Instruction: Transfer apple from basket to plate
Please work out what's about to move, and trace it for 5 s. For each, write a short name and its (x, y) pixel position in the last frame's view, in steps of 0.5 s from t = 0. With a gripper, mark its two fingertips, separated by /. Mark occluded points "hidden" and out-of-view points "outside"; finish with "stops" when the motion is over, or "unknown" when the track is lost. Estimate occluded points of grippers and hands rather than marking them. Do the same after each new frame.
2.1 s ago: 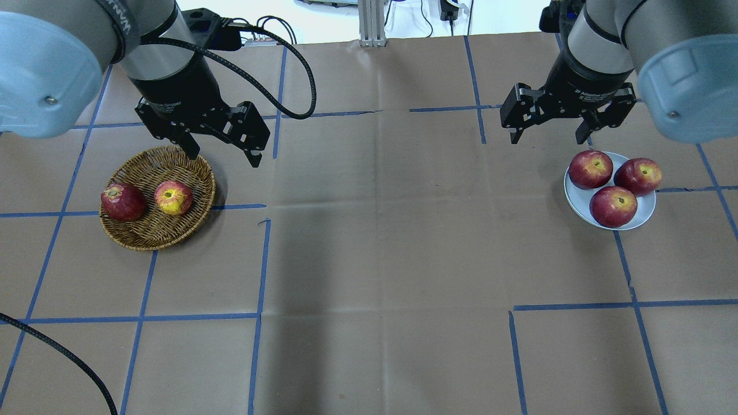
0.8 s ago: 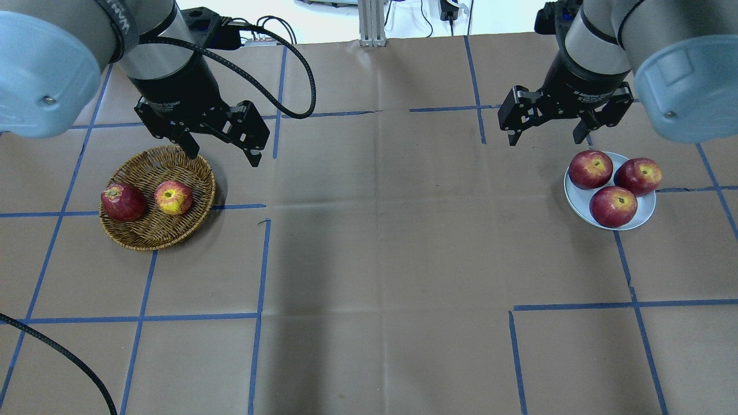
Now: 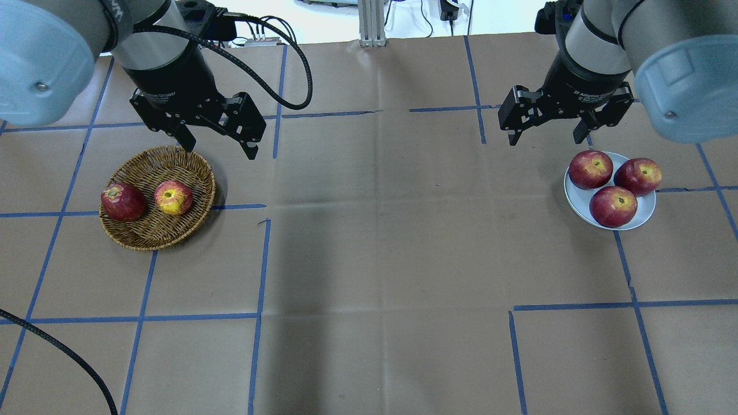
red-yellow apple: (173, 197) (173, 197) (173, 197) (173, 197) (173, 197) (173, 197) (173, 197) (173, 197) (173, 197) (173, 197) (177, 183)
robot's left gripper: (195, 147)/(252, 153) (176, 163)/(232, 165) (162, 157)/(207, 163) (140, 157)/(171, 169) (138, 172)/(167, 186) (146, 184)/(175, 198) (154, 191)/(181, 204) (158, 192)/(185, 206) (160, 193)/(186, 205) (163, 194)/(184, 205) (166, 187)/(183, 194)

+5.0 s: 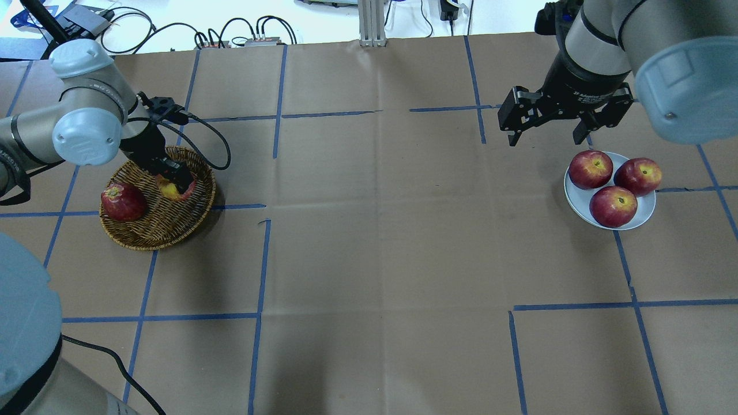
red-yellow apple: (175, 183) (235, 161) (324, 168) (368, 186) (375, 195) stops
robot's left gripper: (166, 187)/(183, 195) (209, 160)/(230, 167) (307, 165)/(332, 167) (357, 184)/(380, 186) (362, 196)/(385, 198) (365, 200)/(388, 203) (361, 193)/(397, 198) (342, 175)/(387, 180) (285, 157)/(340, 161) (244, 142)/(300, 139) (210, 144)/(267, 147)
robot's right gripper: (515, 140)/(574, 138) (515, 140)/(574, 139) (515, 140)/(574, 139) (515, 140)/(574, 139) (515, 140)/(574, 139) (514, 139)/(574, 138) (515, 140)/(574, 138) (514, 140)/(574, 139) (514, 140)/(574, 139) (512, 138)/(571, 137) (458, 137)/(514, 135)

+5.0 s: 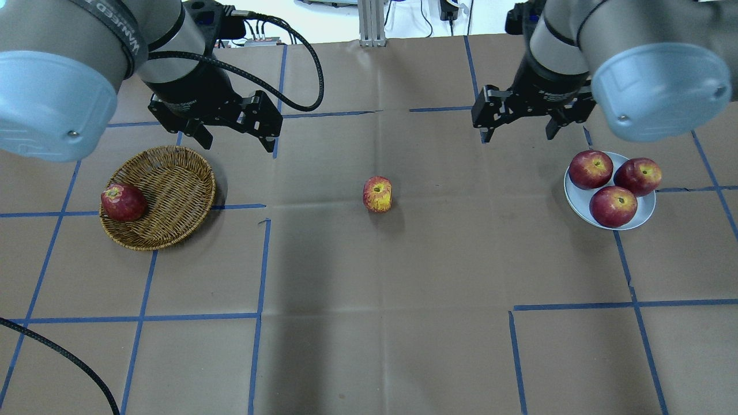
red-yellow apple: (378, 194) (378, 194) (378, 194) (378, 194) (377, 195) (405, 180) (505, 141) (617, 147) (639, 157) (632, 160) (630, 165)
robot's right gripper: (461, 137)/(516, 135) (396, 146)/(445, 147) (361, 163)/(404, 166) (361, 182)/(400, 184) (367, 189)/(396, 191) (380, 171)/(404, 173) (488, 135)/(516, 135) (607, 145)/(635, 143) (620, 151)/(645, 148) (612, 156)/(636, 153) (612, 159)/(636, 156)

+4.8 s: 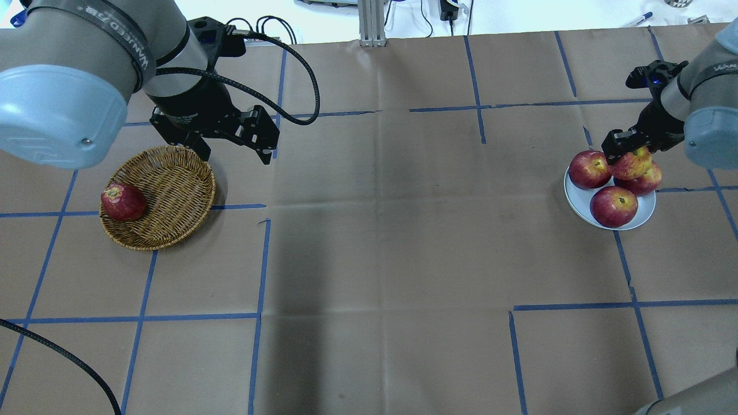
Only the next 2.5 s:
robot's right gripper: (612, 158)/(636, 155) (610, 161)/(640, 158) (614, 146)/(660, 142) (598, 122)/(652, 118) (536, 133)/(596, 133) (516, 142)/(579, 142)

